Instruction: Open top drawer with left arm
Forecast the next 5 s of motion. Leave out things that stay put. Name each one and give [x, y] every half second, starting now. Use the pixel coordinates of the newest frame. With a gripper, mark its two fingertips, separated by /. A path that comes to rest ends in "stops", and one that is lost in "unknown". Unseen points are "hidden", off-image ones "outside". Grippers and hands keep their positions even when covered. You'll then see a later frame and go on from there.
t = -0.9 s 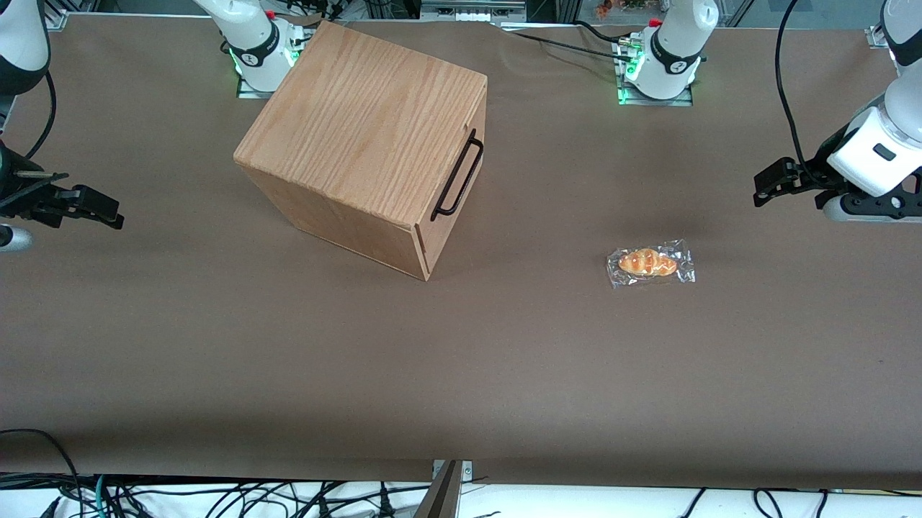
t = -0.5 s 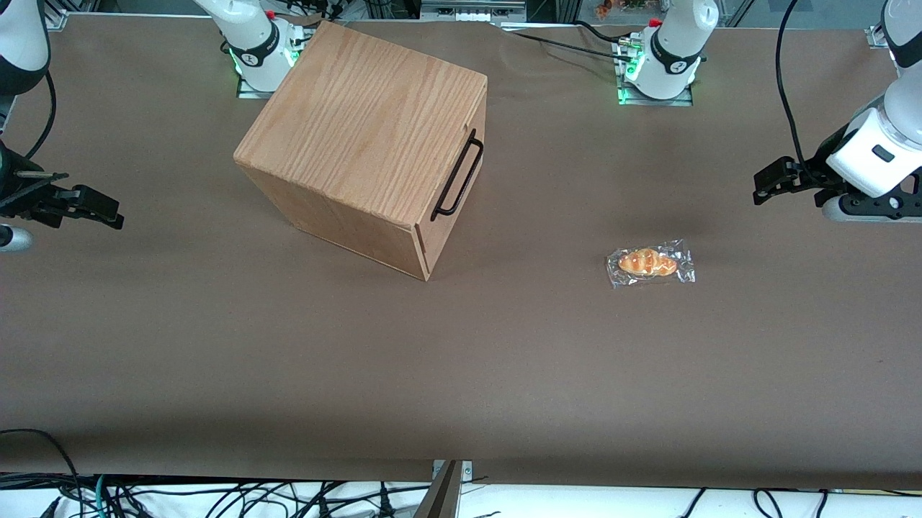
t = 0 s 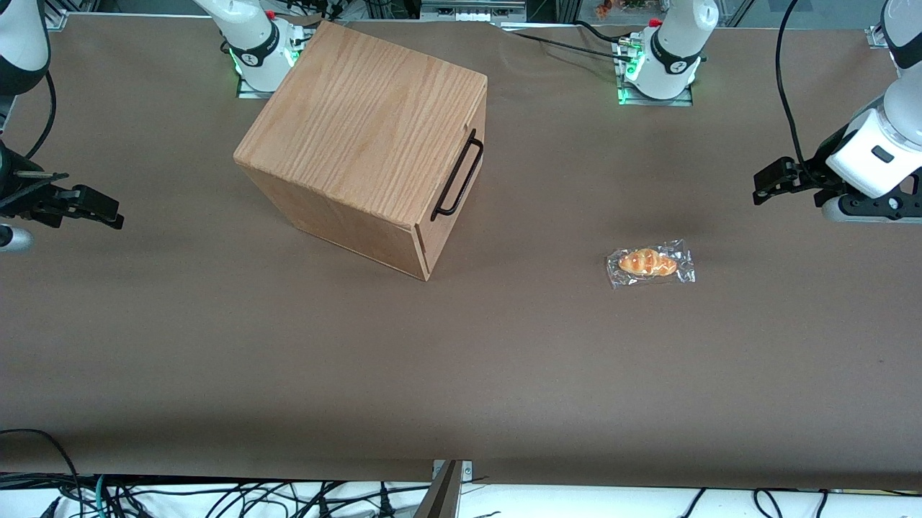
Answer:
wooden top drawer with black handle: [386, 142] [386, 142] [386, 142] [386, 142] [386, 142] [386, 142] [386, 142] [386, 142] [386, 143] [399, 147] [423, 157]
gripper: [758, 198]/[815, 199] [758, 198]/[815, 199] [757, 198]/[814, 199] [724, 191]/[779, 196] [600, 164]/[647, 179] [495, 166]/[539, 184] [467, 176]/[508, 193] [461, 173]/[500, 191] [467, 177]/[506, 195] [477, 184]/[516, 202] [503, 195]/[543, 213]

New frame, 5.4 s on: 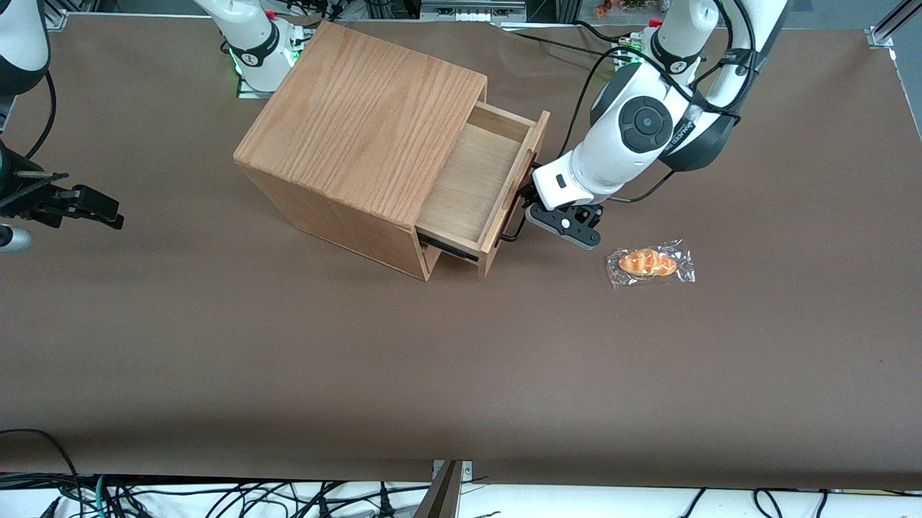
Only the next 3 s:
wooden top drawer with black handle: [447, 167] [470, 177] [482, 182] stops
gripper: [527, 205]/[566, 224] [551, 216]/[591, 235] [567, 221]/[607, 240] [560, 219]/[600, 237] [581, 195]/[624, 215] [703, 198]/[758, 209] [770, 183]/[832, 188]

